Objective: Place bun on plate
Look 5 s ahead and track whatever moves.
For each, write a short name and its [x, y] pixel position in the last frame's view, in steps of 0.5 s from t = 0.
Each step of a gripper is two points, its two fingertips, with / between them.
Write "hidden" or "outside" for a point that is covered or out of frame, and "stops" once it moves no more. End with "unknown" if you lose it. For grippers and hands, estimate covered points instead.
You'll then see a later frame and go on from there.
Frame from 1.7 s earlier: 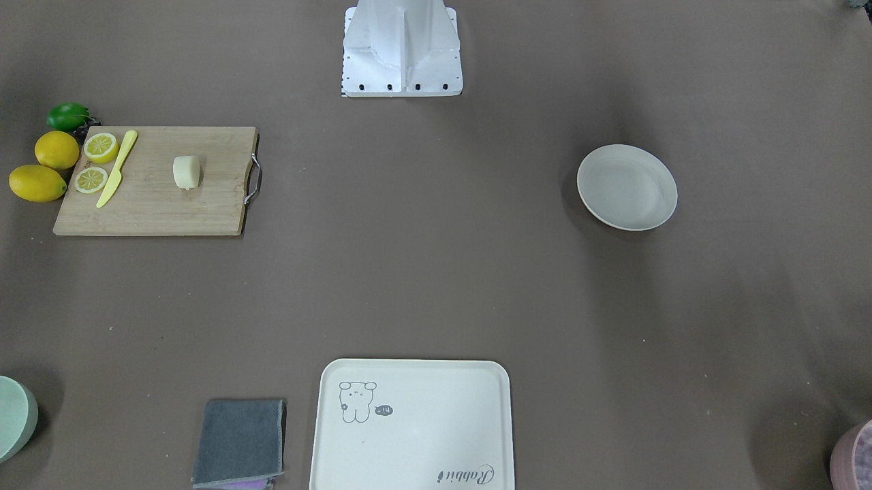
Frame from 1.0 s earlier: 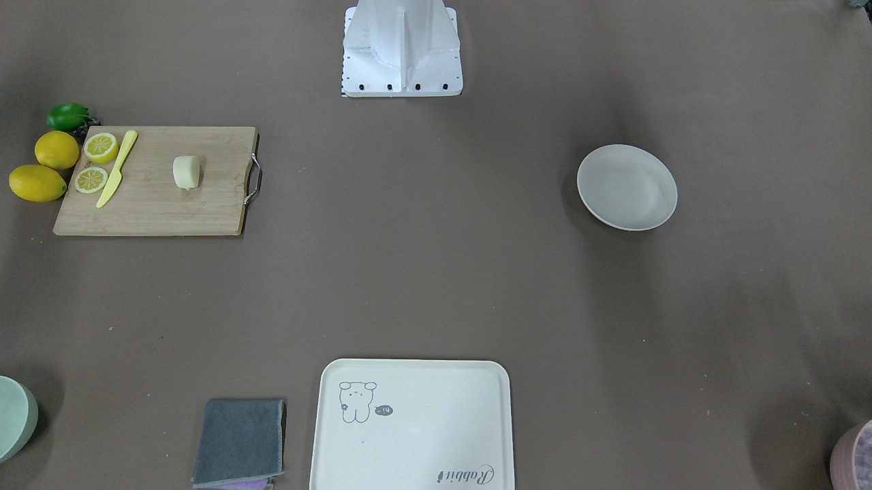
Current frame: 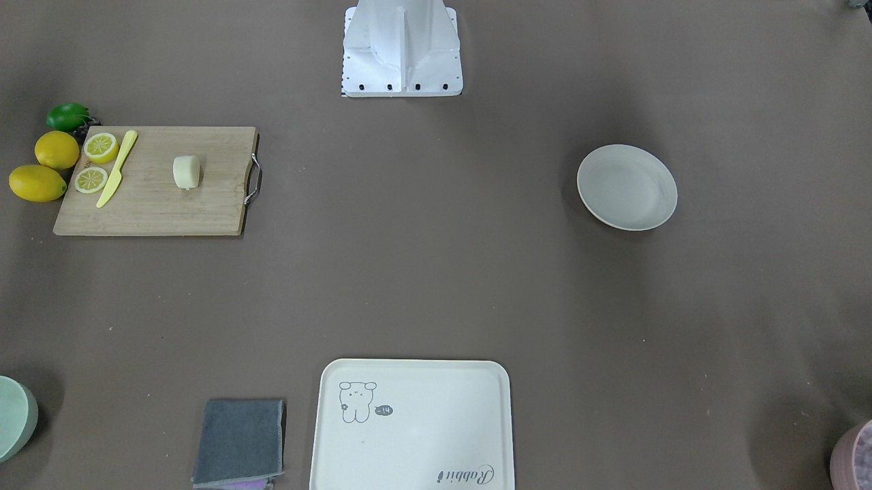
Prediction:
round white plate: [627, 186] [627, 186] [627, 186] [627, 186] [627, 186] [627, 186] [627, 186] [627, 186] [627, 186] [614, 190] [591, 196]
robot's left gripper: outside outside outside outside outside/[842, 188] [801, 211]/[755, 197] [731, 211]/[690, 200] [704, 213]/[670, 206] [681, 203]/[655, 195] [669, 194]/[663, 192] [648, 196]/[647, 195]
robot's right gripper: outside outside outside outside outside outside outside [16, 200]/outside stops

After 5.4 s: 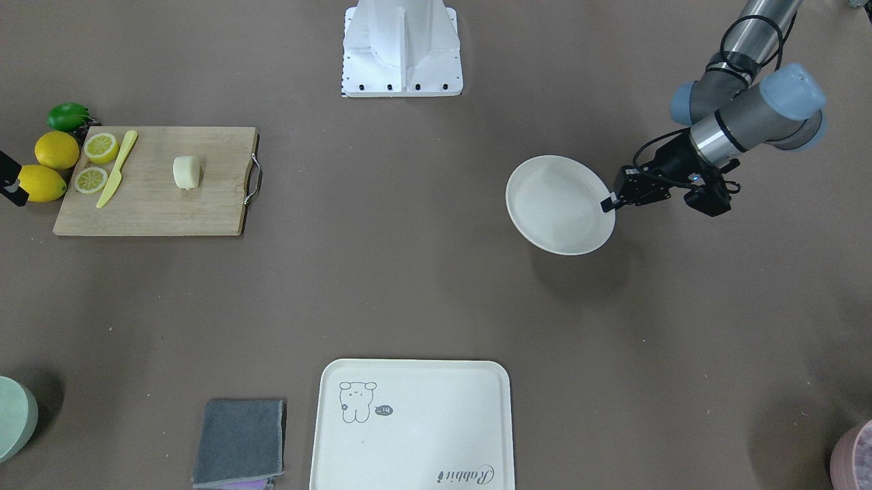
round white plate: [560, 204] [498, 199] [436, 193] [403, 191] stops
robot's left gripper: [603, 210]/[602, 209] [500, 208]/[498, 207] [453, 189]/[451, 189] [448, 193]/[447, 193] [477, 200]/[448, 194] [573, 223]/[531, 213] [707, 242]/[662, 229] [794, 247]/[743, 234] [803, 247]/[751, 234] stops
robot's right gripper: [19, 197]/outside [20, 197]/outside [20, 197]/outside [20, 197]/outside [37, 197]/outside [114, 194]/[57, 195] [177, 189]/[123, 188] [184, 174]/[135, 174] [201, 168]/[154, 168] [208, 167]/[162, 168] [218, 169]/[176, 171]

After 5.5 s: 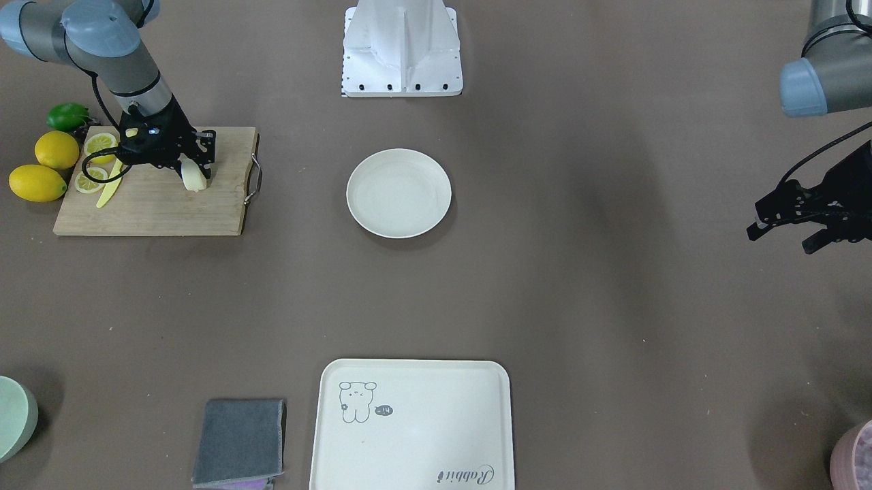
small pale bun: [193, 173] [209, 178] [287, 184] [364, 192] [386, 194] [409, 197] [418, 197] stops
robot's left gripper: [803, 249]/[751, 236] [803, 249]/[751, 236] [803, 248]/[752, 235] [804, 247]/[753, 235] [803, 247]/[752, 235] [804, 247]/[753, 235] [817, 246]/[765, 235] outside/[862, 219] outside outside outside
robot's right gripper: [211, 176]/[183, 179] [213, 179]/[208, 180] [290, 184]/[285, 185] [380, 198]/[375, 198] [408, 195]/[387, 195] [423, 187]/[377, 187] [419, 180]/[371, 181] [363, 199]/[310, 199] [248, 220]/[189, 222] [70, 218]/outside outside

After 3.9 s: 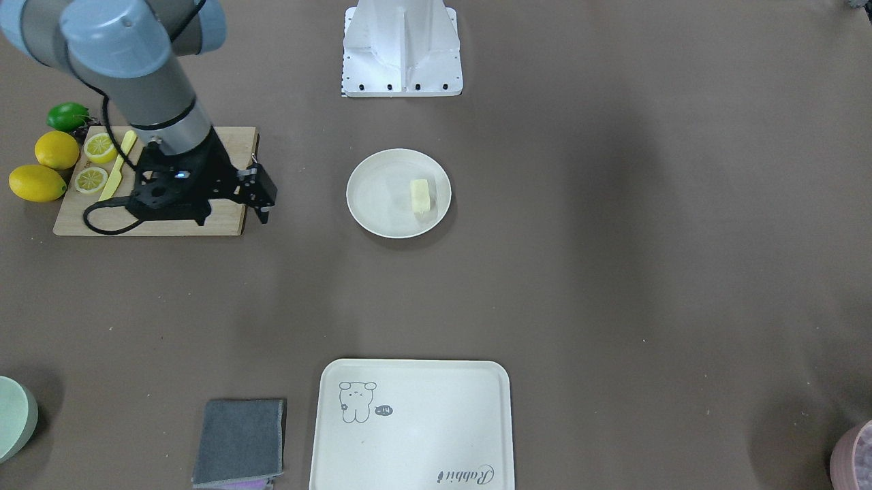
robot's right gripper: [263, 218]/[205, 220] [92, 220]/[23, 228] outside outside outside outside outside stops

